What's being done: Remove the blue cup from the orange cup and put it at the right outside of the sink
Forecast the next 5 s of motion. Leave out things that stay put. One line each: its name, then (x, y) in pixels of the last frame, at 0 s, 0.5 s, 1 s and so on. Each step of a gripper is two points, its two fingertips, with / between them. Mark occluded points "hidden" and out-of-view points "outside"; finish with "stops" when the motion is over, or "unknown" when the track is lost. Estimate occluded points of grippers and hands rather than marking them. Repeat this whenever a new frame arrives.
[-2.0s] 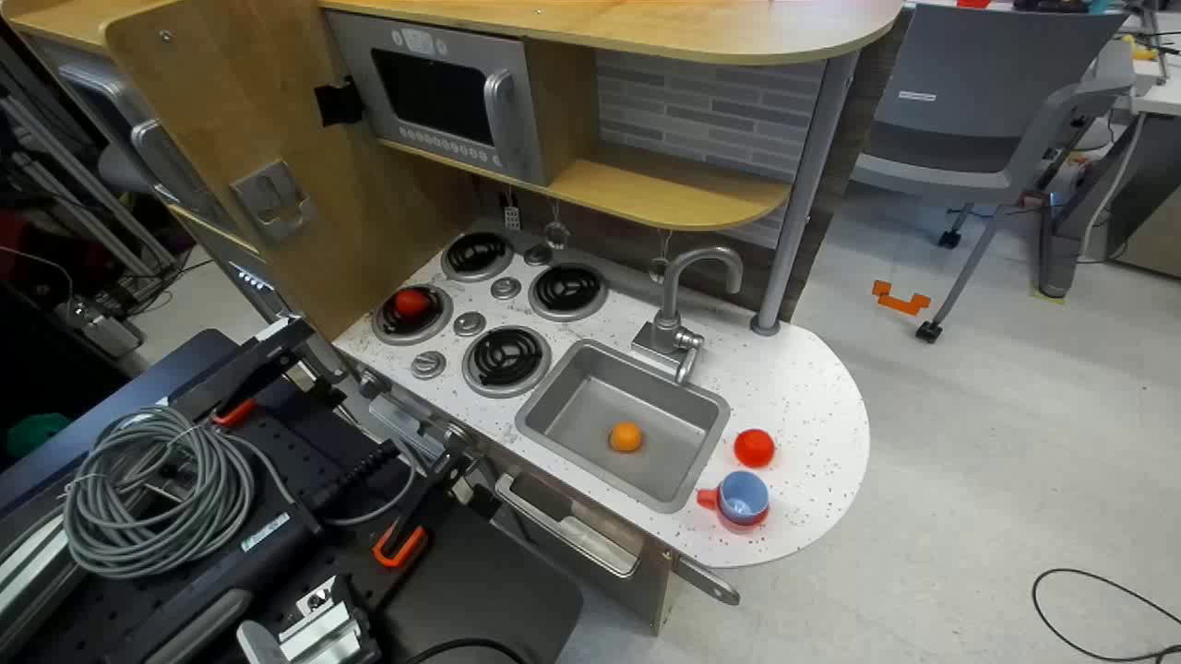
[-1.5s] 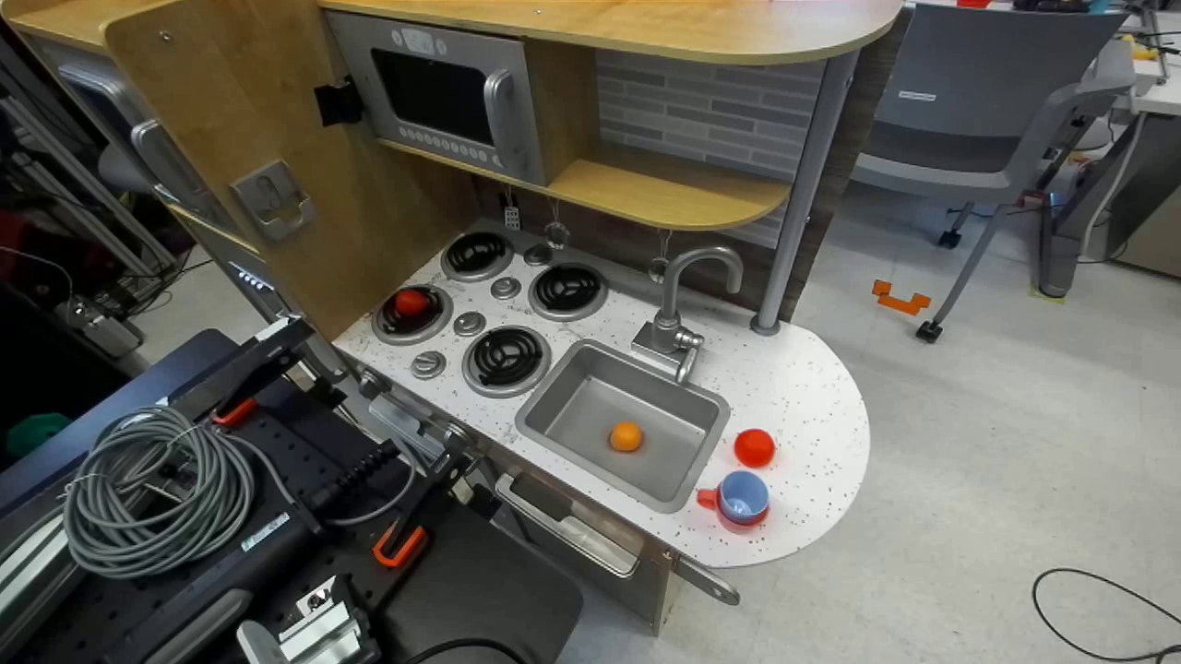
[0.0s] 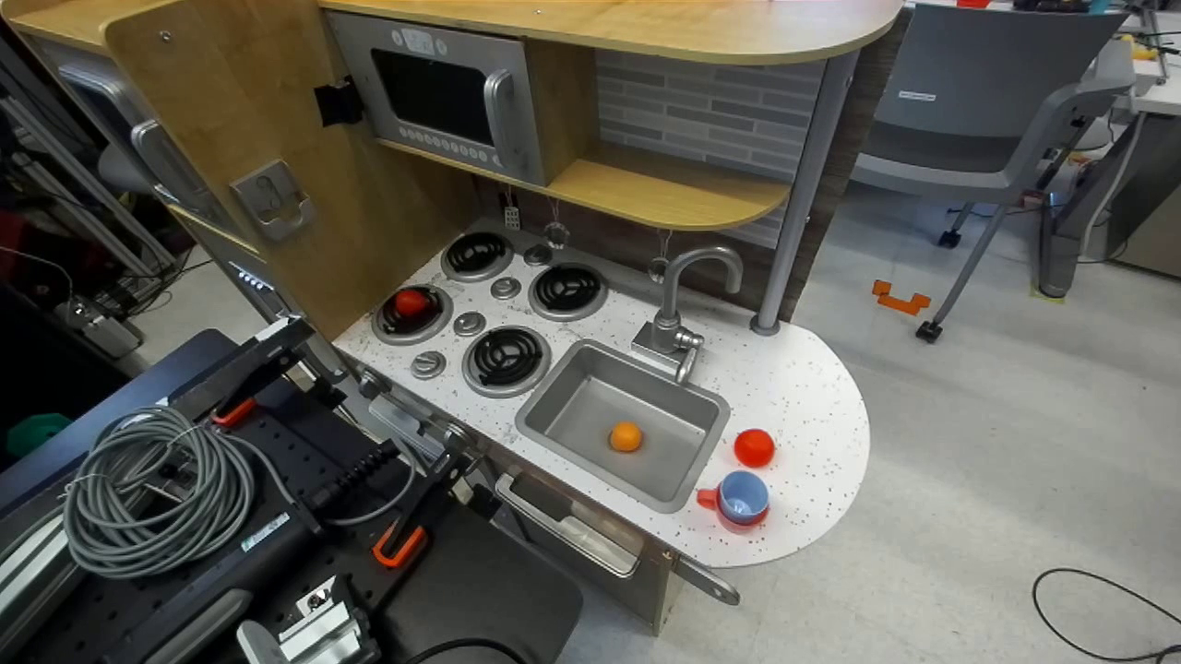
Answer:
gripper: outside outside outside (304, 155)/(279, 73) (668, 284)/(571, 192) (759, 348)/(658, 287) (767, 420)/(667, 367) (770, 476)/(676, 427) (763, 476)/(681, 436) (760, 491)/(683, 454) (744, 488)/(670, 452)

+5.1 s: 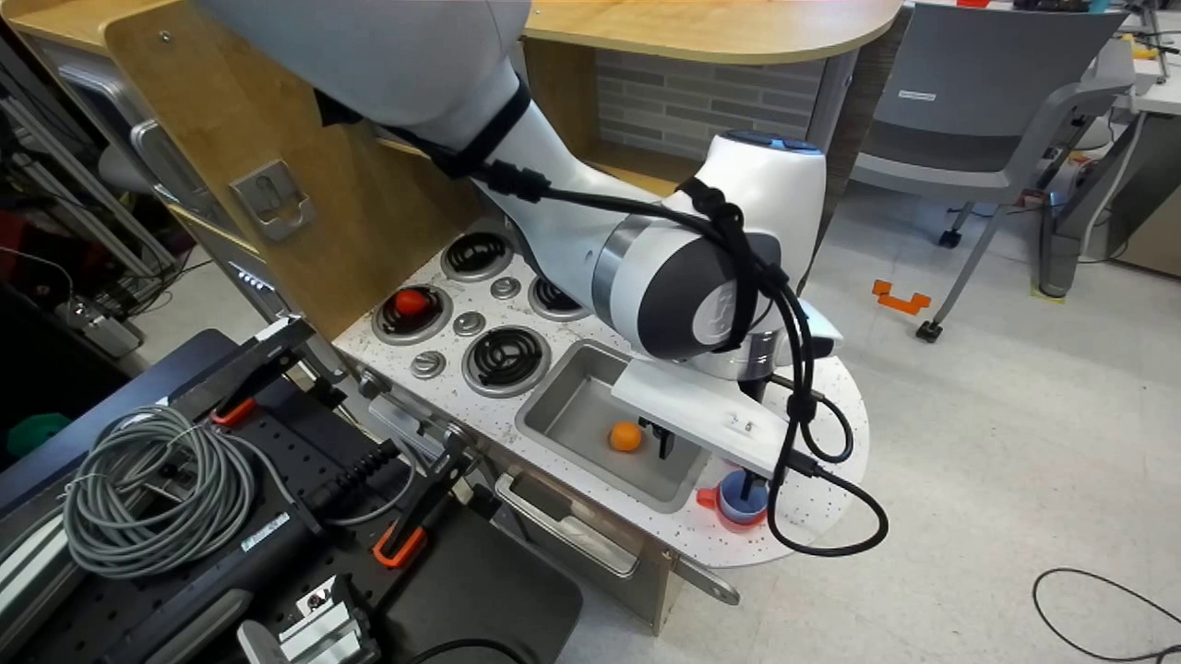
blue cup: (742, 498) (742, 498) (747, 494) (752, 489) (762, 480) (807, 444) (833, 429) (821, 446) (810, 476) stops
gripper: (743, 490)/(669, 454) (734, 493)/(680, 466) (725, 483)/(712, 476) (731, 486)/(729, 485) (740, 467)/(738, 466) (778, 428)/(775, 427) (814, 408)/(812, 406) (803, 429)/(802, 428) (800, 459)/(795, 453) (849, 436)/(810, 396) (973, 401)/(879, 348)

